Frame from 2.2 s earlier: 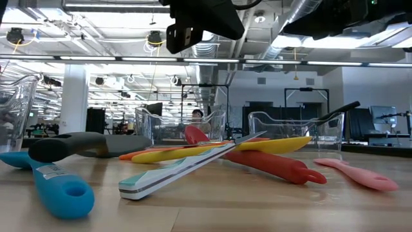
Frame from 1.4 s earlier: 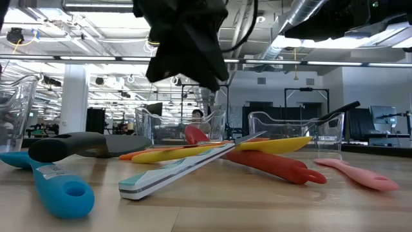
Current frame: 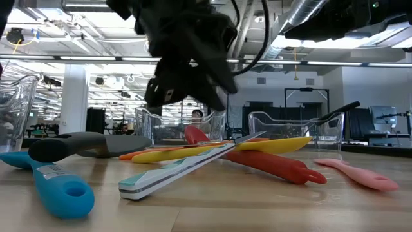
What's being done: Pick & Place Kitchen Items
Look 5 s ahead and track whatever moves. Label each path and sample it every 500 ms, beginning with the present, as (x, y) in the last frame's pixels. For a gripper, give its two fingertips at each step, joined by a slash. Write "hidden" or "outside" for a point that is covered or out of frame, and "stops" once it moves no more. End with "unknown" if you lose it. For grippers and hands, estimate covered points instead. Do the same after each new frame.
robot's left gripper: (222, 108)/(231, 94) (205, 129)/(214, 117) (208, 128)/(217, 117) (211, 128)/(218, 118) (216, 127)/(223, 117) (215, 126)/(222, 116) (191, 141)/(198, 130) (239, 78)/(242, 70) (261, 9)/(261, 9) (279, 62)/(279, 62) (247, 100)/(248, 99)
robot's right gripper: (285, 36)/(285, 36) (285, 36)/(285, 36) (285, 35)/(285, 35) (284, 30)/(284, 30) (284, 30)/(284, 30) (292, 22)/(292, 22) (309, 49)/(309, 49) (301, 37)/(301, 37) (342, 30)/(342, 30) outside (351, 14)/(351, 14)

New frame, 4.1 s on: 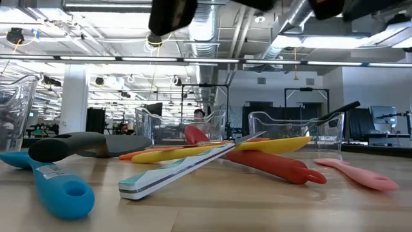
knife with white and teal handle: (183, 167) (183, 167) (183, 167) (183, 167) (183, 167) (183, 167) (181, 164) (179, 161) (177, 132) (174, 78) (171, 42)
robot's left gripper: (276, 13)/(276, 13) (262, 72)/(262, 72) (232, 118)/(232, 117) (215, 125)/(231, 117) (208, 145)/(229, 139) (219, 154)/(241, 148) (227, 164)/(251, 158) (233, 174)/(246, 170) (235, 169)/(235, 169) (248, 22)/(248, 22) outside
robot's right gripper: (346, 20)/(346, 20) outside (351, 15)/(351, 15) (350, 16)/(350, 16) (350, 16)/(350, 16) (350, 19)/(350, 19) stops

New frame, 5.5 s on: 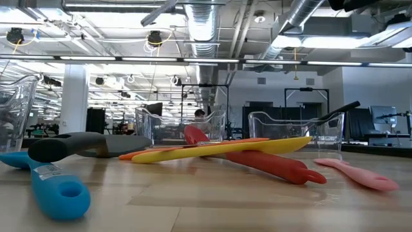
knife with white and teal handle: (169, 6) (178, 45) (177, 76) (176, 96) (175, 114) (176, 129) (177, 139) stops
robot's left gripper: outside (198, 47)/(198, 47) (189, 77)/(189, 77) (182, 94)/(182, 94) (185, 117)/(185, 117) (185, 125)/(185, 125) (185, 125)/(187, 125) (196, 99)/(196, 99) (201, 46)/(201, 46) (195, 12)/(195, 12) (198, 38)/(198, 38)
robot's right gripper: (346, 9)/(346, 9) (346, 11)/(346, 11) (345, 9)/(345, 9) (343, 4)/(343, 4) (338, 7)/(338, 7) (319, 21)/(319, 21) (325, 20)/(325, 20) (329, 17)/(329, 17) (340, 8)/(340, 8) (338, 5)/(338, 5) outside

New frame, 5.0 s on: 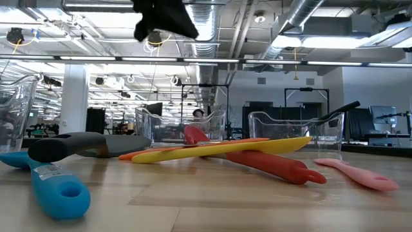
robot's left gripper: (198, 38)/(198, 38) (189, 57)/(189, 57) (180, 89)/(180, 89) (207, 91)/(207, 91) (210, 101)/(210, 101) (203, 106)/(211, 102) (188, 120)/(203, 114) (192, 129)/(208, 123) (192, 134)/(207, 128) (195, 141)/(210, 136) (192, 154)/(207, 148)
robot's right gripper: outside outside outside (357, 4)/(357, 4) (357, 7)/(357, 7) stops

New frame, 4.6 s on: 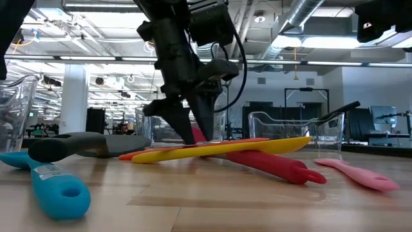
knife with black and silver handle: (197, 145) (196, 145) (195, 146) (196, 134) (200, 76) (192, 32) (187, 49) (178, 73) (181, 109) (180, 130) (180, 134)
robot's left gripper: (194, 145)/(209, 139) (193, 156)/(209, 150) (201, 154)/(209, 150) (205, 143)/(206, 143) (216, 68)/(217, 67) (204, 24)/(204, 24) (194, 45)/(195, 45) (184, 68)/(184, 68) (186, 108)/(186, 108) (184, 129)/(184, 129) (183, 127)/(187, 127)

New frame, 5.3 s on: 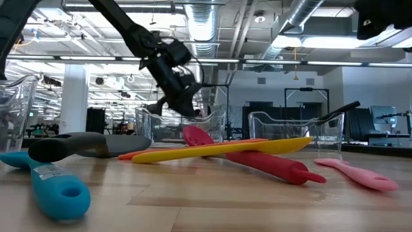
robot's left gripper: (192, 116)/(195, 115) (196, 46)/(196, 46) outside outside outside outside outside outside outside (129, 1)/(129, 1) outside
robot's right gripper: (357, 5)/(357, 5) (357, 3)/(357, 3) outside outside (353, 6)/(353, 6) (344, 9)/(344, 9) (345, 8)/(345, 8) (343, 9)/(343, 9) (327, 12)/(327, 12) outside (237, 44)/(237, 44)

